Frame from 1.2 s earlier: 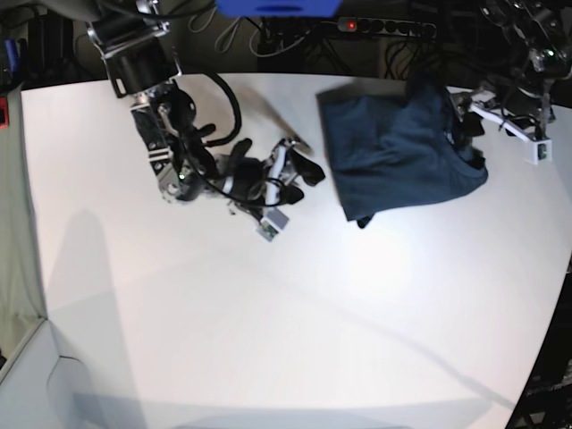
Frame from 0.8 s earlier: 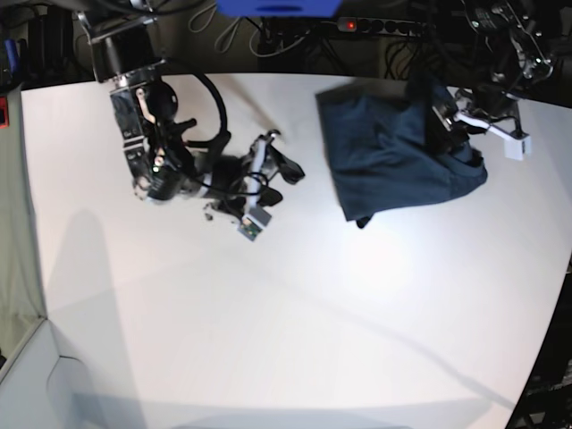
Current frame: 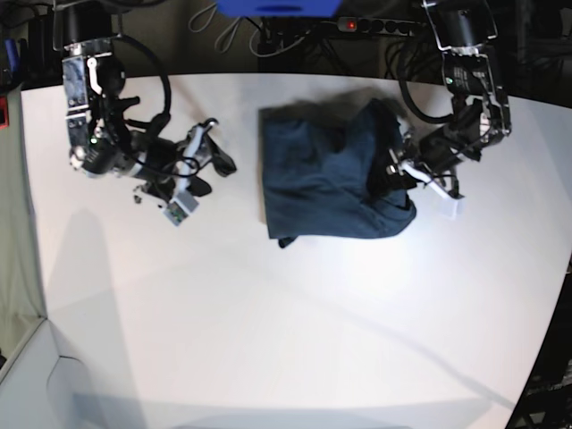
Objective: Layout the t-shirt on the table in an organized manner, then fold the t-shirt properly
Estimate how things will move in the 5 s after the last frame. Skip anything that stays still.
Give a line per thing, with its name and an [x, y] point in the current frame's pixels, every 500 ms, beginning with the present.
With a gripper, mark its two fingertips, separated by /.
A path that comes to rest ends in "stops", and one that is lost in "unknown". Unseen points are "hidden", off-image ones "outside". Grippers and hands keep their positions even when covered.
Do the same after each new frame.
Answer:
dark blue t-shirt: [334, 176] [316, 170] [291, 180] [256, 182] [256, 174] stops
robot's left gripper: [384, 182]/[370, 185] [354, 207]/[349, 205] [285, 222]/[283, 216] [248, 226]/[247, 219] [249, 252]/[251, 216] [330, 295]/[319, 260] [365, 211]/[365, 211] [295, 185]/[295, 185] [264, 168]/[264, 168] [323, 201]/[323, 201] [376, 246]/[376, 246]
robot's right gripper: [231, 173]/[210, 192] [163, 186]/[140, 198] [136, 176]/[112, 185] [127, 159]/[103, 167] [127, 160]/[104, 168] [153, 194]/[132, 202] [230, 172]/[230, 172] [232, 159]/[231, 159] [229, 160]/[228, 160] [219, 159]/[218, 159] [228, 153]/[227, 154]

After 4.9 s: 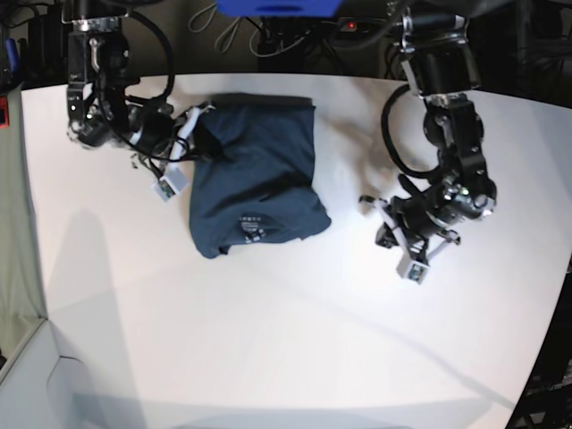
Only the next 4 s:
dark blue t-shirt: [255, 176] [256, 175] [256, 175] [251, 176] [238, 180] [229, 183] stops
robot's left gripper: [381, 242]/[381, 242] [266, 216]/[265, 216] [279, 220]/[279, 220] [323, 275]/[323, 275] [382, 237]/[382, 237] [433, 189]/[433, 189] [426, 72]/[426, 72] [366, 1]/[366, 1] [364, 5]/[364, 5]
robot's right gripper: [222, 155]/[221, 155] [236, 150]/[235, 151] [228, 147]/[228, 148] [230, 141]/[229, 141] [192, 153]/[192, 153] [158, 168]/[158, 169] [126, 59]/[125, 60] [167, 0]/[166, 1] outside

